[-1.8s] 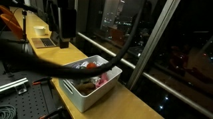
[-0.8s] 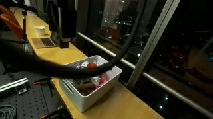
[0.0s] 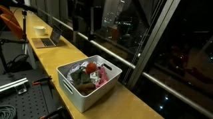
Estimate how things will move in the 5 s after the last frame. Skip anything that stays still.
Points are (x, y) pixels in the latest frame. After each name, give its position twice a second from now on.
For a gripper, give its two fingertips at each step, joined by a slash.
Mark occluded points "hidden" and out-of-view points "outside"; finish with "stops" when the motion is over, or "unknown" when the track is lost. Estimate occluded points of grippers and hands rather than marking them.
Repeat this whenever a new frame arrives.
red plush ball: (91, 68) (91, 68) (91, 68) (91, 69) (90, 71) (89, 73) (90, 72) (92, 70) (91, 47) (83, 18) (77, 2)
pink cloth: (102, 78) (102, 78) (102, 78) (101, 78) (101, 79) (101, 79) (101, 79) (101, 78) (100, 70) (92, 50) (85, 37)
dark green cloth: (80, 76) (80, 76) (80, 76) (80, 76) (79, 77) (78, 78) (78, 78) (81, 75) (82, 55) (75, 26) (68, 10)
gripper: (90, 40)/(76, 31) (101, 48)/(89, 42) (102, 57)/(91, 52) (101, 69)/(91, 63) (94, 75)/(85, 68) (94, 80)/(85, 72) (94, 78)/(88, 73) (94, 76)/(91, 74) (94, 54)/(94, 54) (85, 23)/(85, 23) outside

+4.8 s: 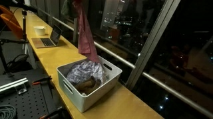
red plush ball: (78, 0) (77, 4) (77, 9) (75, 21) (66, 28) (64, 41) (69, 46) hidden hidden hidden hidden
pink cloth: (86, 36) (84, 38) (81, 39) (76, 46) (71, 50) (68, 56) (70, 58) stops
dark green cloth: (69, 8) (68, 13) (68, 18) (66, 28) (58, 35) (57, 47) (61, 53) (60, 59) (59, 64) (59, 67) (59, 67)
gripper: (80, 5)/(80, 5) outside (77, 12)/(77, 12) (76, 26)/(76, 26) (66, 32)/(66, 32) (66, 47)/(66, 47) (72, 50)/(70, 49) (76, 50)/(70, 48) (82, 47)/(74, 44) (97, 56)/(87, 54) (102, 66)/(91, 62)

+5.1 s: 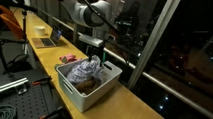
blue and white checked shirt: (86, 72) (86, 72) (84, 73) (83, 75) (82, 75) (85, 72) (86, 60) (84, 37) (73, 27) (69, 23) (71, 26)
gripper: (101, 67)/(90, 62) (99, 69)/(90, 63) (96, 74)/(88, 68) (96, 80)/(87, 76) (94, 78)/(90, 76) (94, 69)/(93, 69) (94, 45)/(94, 45) (90, 13)/(90, 13) outside outside (77, 1)/(77, 1)

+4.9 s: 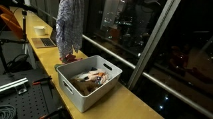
blue and white checked shirt: (70, 24) (73, 33) (75, 42) (73, 47) (71, 52) (72, 55) (72, 57) stops
gripper: outside (78, 12)/(78, 12) (83, 28)/(83, 28) (74, 34)/(74, 34) (75, 43)/(75, 43) (78, 51)/(78, 51) (80, 43)/(74, 42) (92, 37)/(82, 36) (111, 53)/(100, 51) (108, 65)/(98, 62) (104, 72)/(95, 68)

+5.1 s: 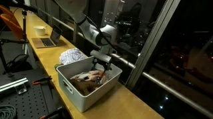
peach printed garment: (97, 77) (97, 77) (96, 77) (96, 77) (95, 70) (93, 56) (87, 40) (78, 25) (74, 23) (78, 29) (76, 40)
pale grey and navy garment: (87, 76) (86, 76) (86, 76) (86, 76) (85, 71) (84, 58) (80, 43) (71, 30) (67, 25) (69, 31) (69, 40)
gripper: (104, 73)/(94, 69) (100, 77)/(91, 72) (98, 80)/(91, 76) (96, 77)/(93, 75) (95, 67)/(92, 65) (95, 43)/(92, 42) (85, 19)/(82, 19) (75, 10)/(72, 10) (73, 7)/(70, 7) (78, 15)/(75, 15) (77, 30)/(74, 30)

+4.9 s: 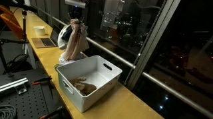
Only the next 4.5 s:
peach printed garment: (76, 39) (75, 45) (74, 50) (73, 55) stops
pale grey and navy garment: (69, 39) (67, 46) (64, 52) (62, 57) stops
gripper: (78, 28)/(75, 27) (70, 44)/(68, 43) (77, 52)/(73, 51) (73, 46)/(64, 45) (74, 45)/(62, 44) (87, 60)/(74, 57) (97, 71)/(85, 67) (96, 83)/(84, 78) (94, 89)/(82, 84) (89, 97)/(78, 92)

